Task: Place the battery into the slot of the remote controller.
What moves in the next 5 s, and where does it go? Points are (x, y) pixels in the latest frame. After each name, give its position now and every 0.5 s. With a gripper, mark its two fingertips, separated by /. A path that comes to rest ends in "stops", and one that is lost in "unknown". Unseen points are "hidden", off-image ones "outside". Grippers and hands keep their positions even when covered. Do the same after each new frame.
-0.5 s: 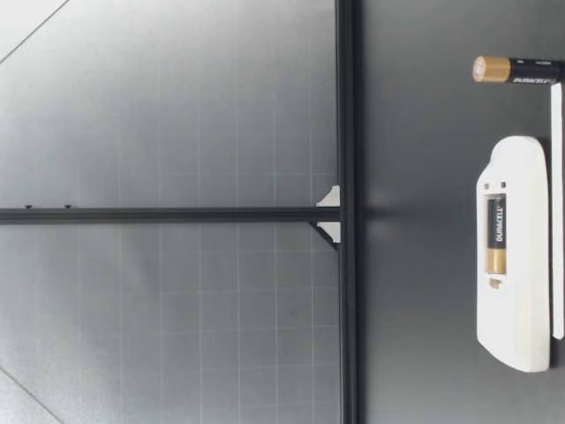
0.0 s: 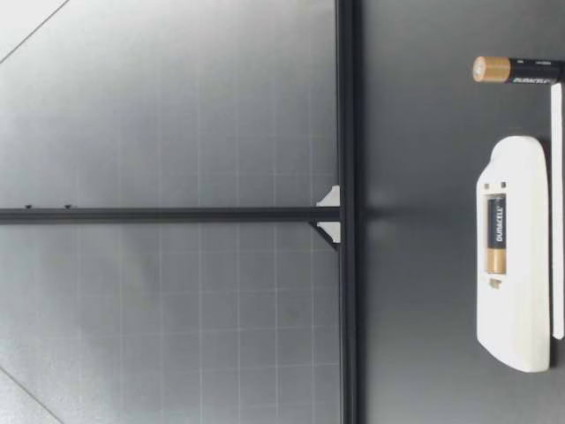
black and copper Duracell battery: (518, 71) (518, 71) (518, 71) (518, 71) (518, 71) (518, 71) (498, 84) (424, 142) (433, 182) (449, 212) (479, 224)
robot's left gripper: outside outside outside outside outside outside outside outside (404, 367)/(404, 367) (465, 347)/(465, 347) (463, 344)/(463, 344)
robot's right gripper: outside (134, 4)/(134, 4) (298, 49)/(296, 52) (376, 70)/(351, 89) (441, 69)/(407, 88) (459, 67)/(428, 84) (454, 70)/(441, 77) (333, 143)/(327, 147) (376, 182)/(368, 183) (395, 193)/(386, 193) (425, 198)/(415, 198)

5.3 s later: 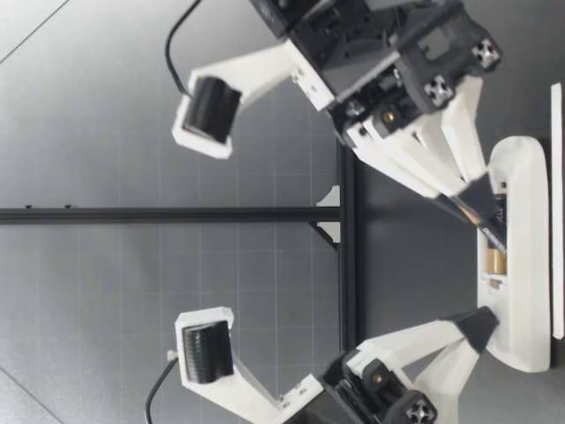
black and copper Duracell battery: (490, 230) (494, 230) (498, 231) (497, 230) (497, 230) (498, 231) (502, 235) (504, 237) stops
robot's left gripper: (461, 345)/(461, 345) (460, 344)/(460, 344) (460, 347)/(460, 347) (461, 348)/(461, 348) (462, 348)/(462, 348) (462, 346)/(462, 346) (464, 348)/(464, 348) (463, 350)/(463, 350) (459, 341)/(459, 341) (431, 274)/(431, 274) (465, 249)/(465, 249)
robot's right gripper: (439, 206)/(428, 206) (451, 207)/(439, 207) (445, 219)/(415, 219) (366, 190)/(378, 173) (394, 159)/(394, 158) (422, 172)/(423, 171) (438, 189)/(439, 188) (451, 189)/(452, 188) (434, 149)/(434, 149) (401, 144)/(401, 143) (401, 132)/(401, 132)

